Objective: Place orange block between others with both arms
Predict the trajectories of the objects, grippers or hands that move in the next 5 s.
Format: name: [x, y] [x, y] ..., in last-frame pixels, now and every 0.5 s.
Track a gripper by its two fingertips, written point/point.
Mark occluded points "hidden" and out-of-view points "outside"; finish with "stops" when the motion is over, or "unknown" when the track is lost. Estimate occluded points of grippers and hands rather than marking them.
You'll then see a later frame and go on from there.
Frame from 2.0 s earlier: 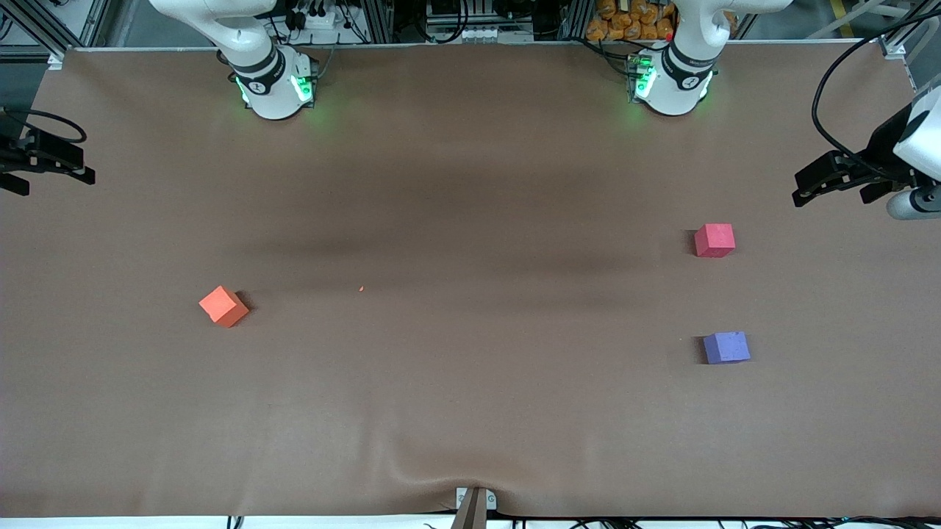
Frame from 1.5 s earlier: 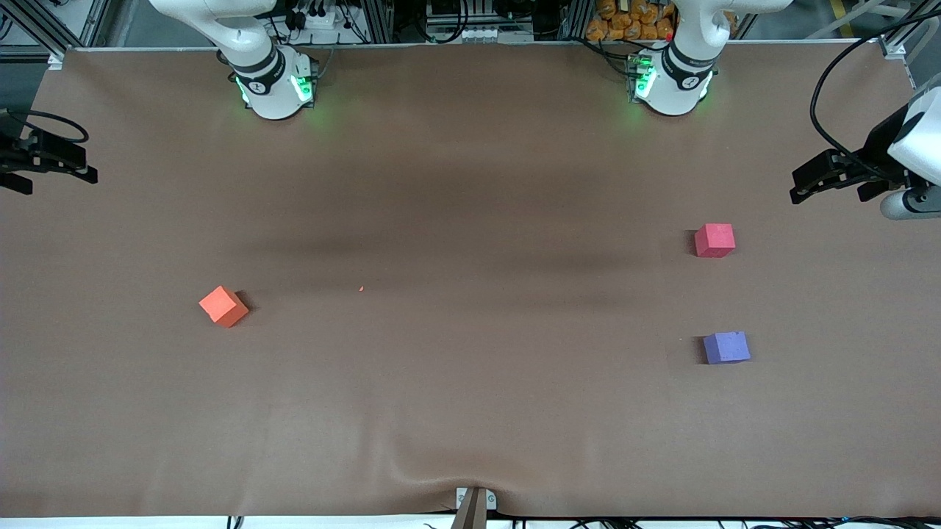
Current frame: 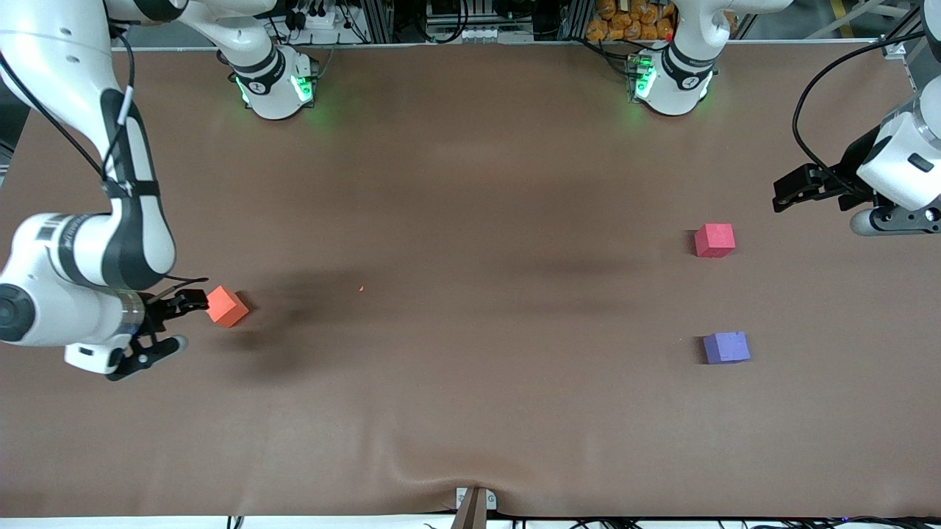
orange block: [225, 306] [225, 306] [226, 306] [226, 306] [227, 306] [250, 307] [345, 286] [434, 261] [479, 258] [495, 266] [497, 273]
robot's left gripper: [777, 208]/[837, 205] [778, 209]/[838, 207] [781, 210]/[841, 207] [780, 210]/[840, 207] [779, 210]/[839, 207] [779, 210]/[839, 207] [780, 209]/[839, 206] [769, 213]/[827, 211] [749, 226]/[804, 224] [716, 239]/[770, 240] [652, 253]/[702, 248]
robot's right gripper: [162, 325]/[202, 305] [194, 325]/[226, 301] [201, 322]/[232, 297] [210, 319]/[239, 293] [218, 319]/[238, 298] [220, 327]/[237, 312] [352, 296]/[372, 288] [453, 260]/[473, 259] [482, 259]/[502, 260] [464, 265]/[499, 267] [347, 249]/[388, 251]

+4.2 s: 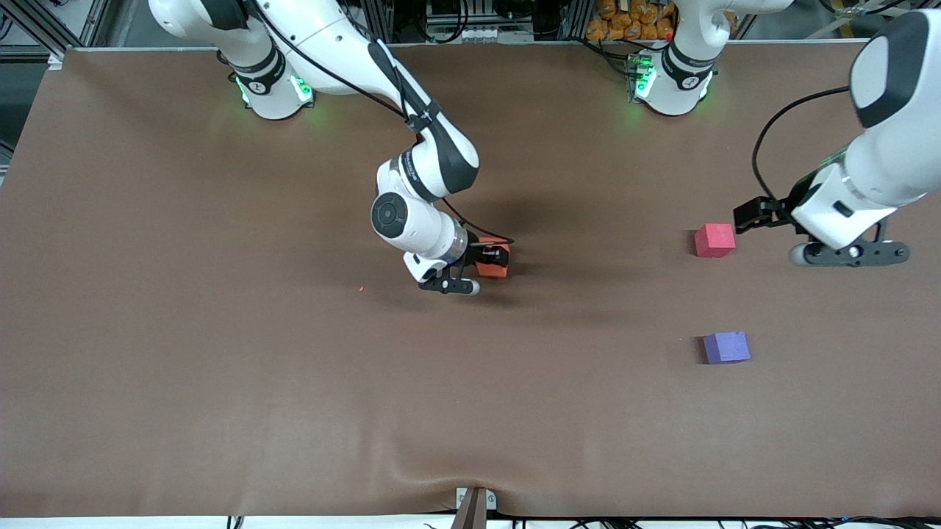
orange block: [493, 257] [496, 270] [497, 273] [497, 273] hidden hidden hidden hidden hidden hidden [718, 283]
robot's left gripper: [738, 230]/[793, 229] [708, 242]/[761, 243] [614, 263]/[661, 251] [517, 272]/[551, 249] [492, 289]/[521, 262] [483, 287]/[510, 261] [487, 287]/[507, 268] [502, 295]/[522, 278] [606, 291]/[631, 279] [691, 281]/[717, 275] [714, 288]/[738, 285]
robot's right gripper: [479, 261]/[504, 262] [445, 263]/[482, 265] [298, 238]/[341, 241] [158, 212]/[210, 211] [60, 206]/[117, 198] [39, 215]/[99, 205] stops

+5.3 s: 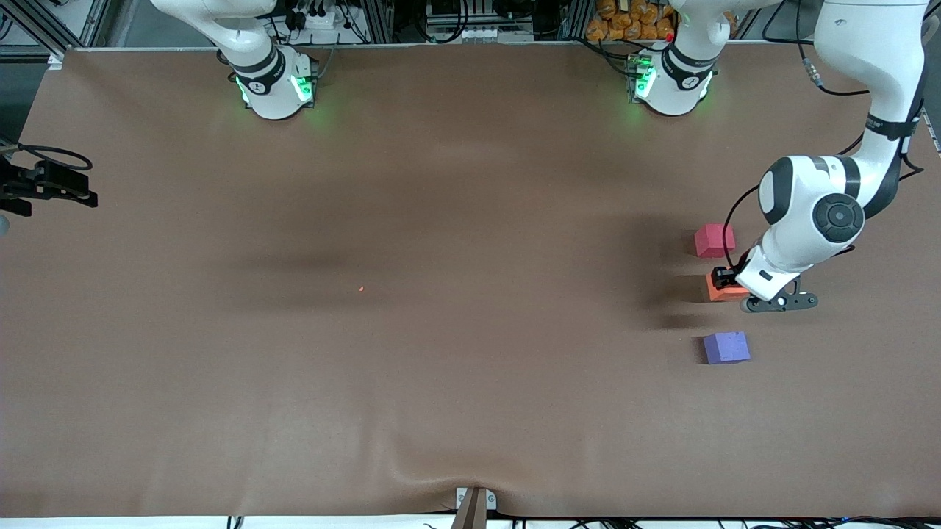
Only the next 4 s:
robot's left gripper: [719, 287]/[743, 285] [715, 289]/[738, 287] [712, 290]/[735, 288] [711, 298]/[750, 294] [740, 305]/[784, 300] [785, 277]/[839, 270] [809, 226]/[868, 219] [802, 186]/[863, 180] [784, 168]/[844, 163]

